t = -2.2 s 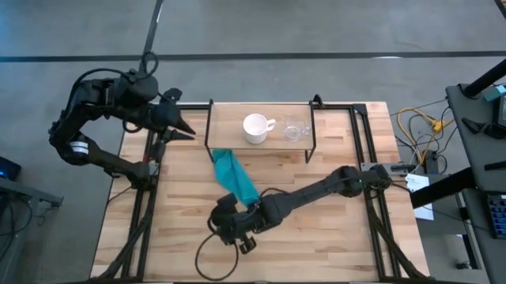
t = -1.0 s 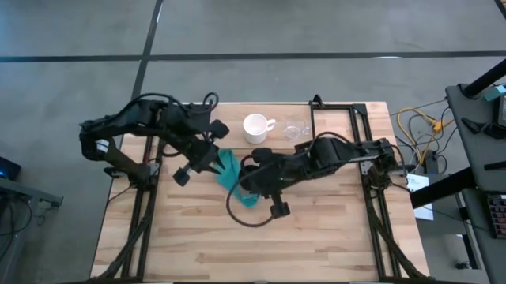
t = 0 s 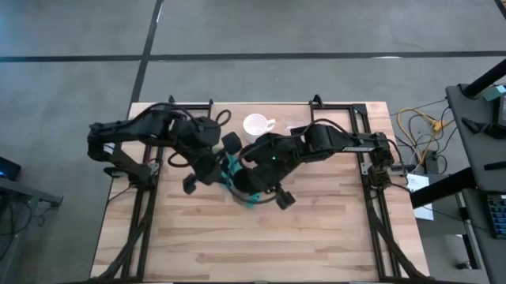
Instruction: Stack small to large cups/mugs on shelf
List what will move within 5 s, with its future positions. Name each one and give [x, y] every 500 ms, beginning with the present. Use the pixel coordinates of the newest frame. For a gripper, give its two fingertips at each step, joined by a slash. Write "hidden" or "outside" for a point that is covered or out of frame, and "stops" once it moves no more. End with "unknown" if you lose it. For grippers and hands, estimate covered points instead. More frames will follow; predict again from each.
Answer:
black tumbler cup: [243, 184] [245, 196] [248, 203] [248, 207] [248, 209] [249, 212] [250, 213] [250, 208] [250, 203] [255, 201] [258, 199]
robot's left gripper: [235, 181]/[232, 183] [238, 190]/[235, 192] [239, 195]/[236, 197] [238, 196]/[235, 199] [239, 197]/[236, 199] [237, 201]/[237, 201] [236, 199]/[236, 199] [237, 198]/[237, 199] [237, 198]/[237, 198] [236, 199]/[236, 199] [233, 193]/[233, 193]
robot's right gripper: [250, 194]/[250, 194] [253, 203]/[253, 203] [255, 208]/[255, 208] [255, 211]/[255, 211] [254, 211]/[254, 211] [255, 213]/[255, 213] [254, 213]/[253, 212] [254, 210]/[253, 210] [255, 206]/[255, 206] [258, 205]/[258, 205] [261, 203]/[261, 203]

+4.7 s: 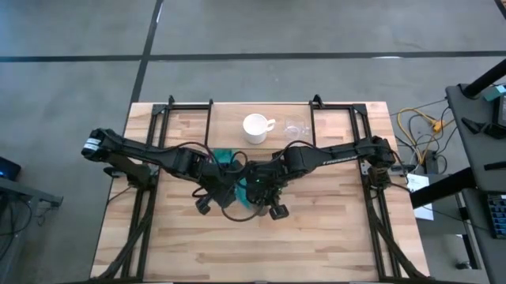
black tumbler cup: [258, 201] [258, 198] [254, 212] [252, 210] [245, 204] [243, 204] [243, 206] stops
robot's left gripper: [236, 198]/[236, 199] [228, 192]/[228, 192] [226, 190]/[226, 190] [225, 192]/[225, 192] [224, 198]/[224, 198] [224, 201]/[224, 201] [222, 209]/[222, 209] [234, 217]/[234, 217] [243, 218]/[243, 218] [249, 218]/[247, 221] [250, 219]/[248, 224]
robot's right gripper: [258, 205]/[258, 205] [256, 202]/[256, 202] [250, 214]/[250, 214] [251, 216]/[251, 216] [242, 217]/[242, 215] [238, 219]/[237, 213] [244, 214]/[244, 208] [255, 204]/[256, 198] [268, 201]/[268, 196] [272, 203]/[271, 198] [273, 203]/[273, 198]

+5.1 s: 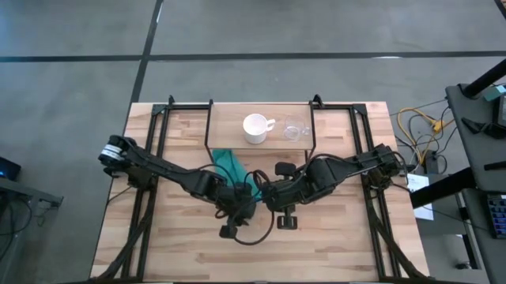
black tumbler cup: [244, 208] [244, 207] [243, 205] [240, 203] [237, 201] [229, 192] [226, 146] [221, 121] stops
robot's left gripper: [250, 219]/[249, 224] [251, 219]/[250, 224] [249, 216]/[248, 221] [247, 212]/[246, 217] [245, 214]/[245, 216] [231, 204]/[231, 204] [224, 153]/[224, 153] [221, 129]/[221, 129] [223, 125]/[223, 125] [226, 123]/[226, 123] [227, 125]/[227, 125]
robot's right gripper: [273, 203]/[273, 198] [275, 203]/[275, 197] [275, 203]/[275, 198] [275, 203]/[275, 198] [274, 203]/[274, 198] [274, 202]/[274, 198] [261, 202]/[261, 198] [249, 191]/[248, 186] [268, 175]/[268, 170] [291, 178]/[290, 174] [305, 175]/[304, 170]

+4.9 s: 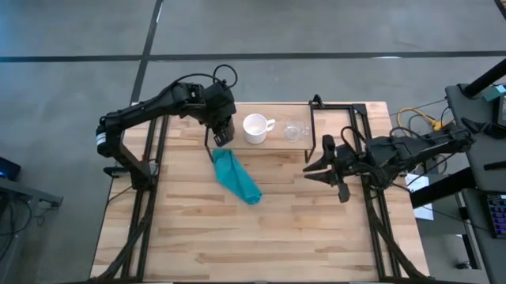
robot's left gripper: [228, 126]/[228, 126] [228, 127]/[228, 127] [230, 124]/[232, 127] [235, 115]/[236, 119] [251, 134]/[251, 138] [257, 147]/[258, 151] [260, 148]/[260, 152] [260, 144]/[260, 149] [266, 149]/[267, 153] [263, 155]/[265, 159] [258, 146]/[260, 149]

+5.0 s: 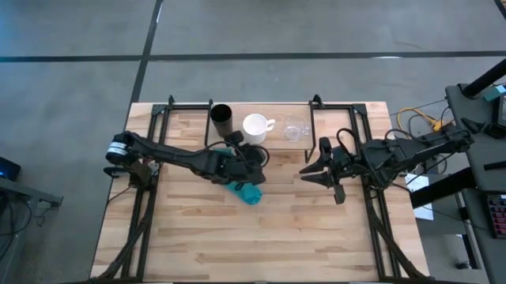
robot's left gripper: [258, 146]/[260, 149] [256, 139]/[259, 142] [255, 136]/[257, 139] [254, 133]/[256, 137] [266, 141]/[268, 145] [235, 128]/[238, 133] [192, 118]/[194, 122] [163, 112]/[165, 115] [154, 117]/[155, 120] [161, 123]/[163, 125] [183, 142]/[184, 144]
robot's right gripper: [300, 177]/[299, 173] [299, 178]/[298, 174] [299, 179]/[298, 174] [299, 179]/[298, 174] [302, 176]/[301, 172] [316, 170]/[315, 166] [340, 169]/[337, 165] [356, 169]/[353, 164] [365, 179]/[362, 174] [356, 181]/[354, 178] [342, 188]/[339, 184]

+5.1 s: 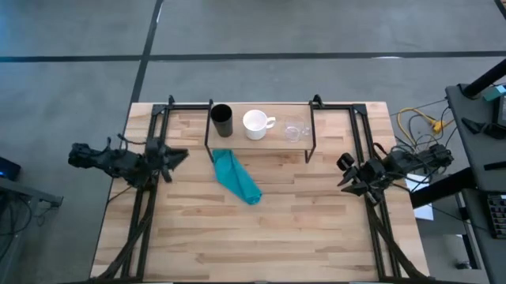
robot's left gripper: [188, 150]/[189, 152] [194, 162]/[195, 166] [198, 167]/[198, 171] [200, 178]/[200, 182] stops

